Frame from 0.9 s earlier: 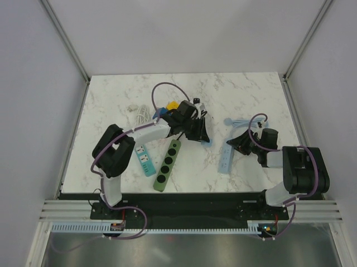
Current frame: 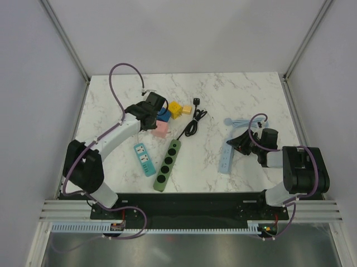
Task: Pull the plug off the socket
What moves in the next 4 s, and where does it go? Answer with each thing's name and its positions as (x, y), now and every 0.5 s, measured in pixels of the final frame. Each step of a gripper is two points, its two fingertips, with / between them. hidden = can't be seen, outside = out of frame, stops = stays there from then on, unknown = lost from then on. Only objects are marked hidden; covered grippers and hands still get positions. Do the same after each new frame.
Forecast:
small light blue plug: hidden (117, 137) (118, 143) (122, 145) (122, 145) (122, 145) hidden (122, 145) (122, 145)
robot's left gripper: (144, 125)/(150, 125) (112, 135)/(118, 134) (111, 144)/(116, 143) (112, 144)/(128, 142) (115, 135)/(133, 129) (141, 139)/(158, 133) (162, 151)/(175, 152) (160, 164)/(166, 167) unknown
robot's right gripper: (228, 142)/(231, 145) (228, 142)/(231, 145) (228, 142)/(231, 144) (228, 142)/(231, 144) (228, 142)/(231, 144) (232, 134)/(244, 142) (217, 137)/(234, 140) (205, 169)/(220, 169) unknown

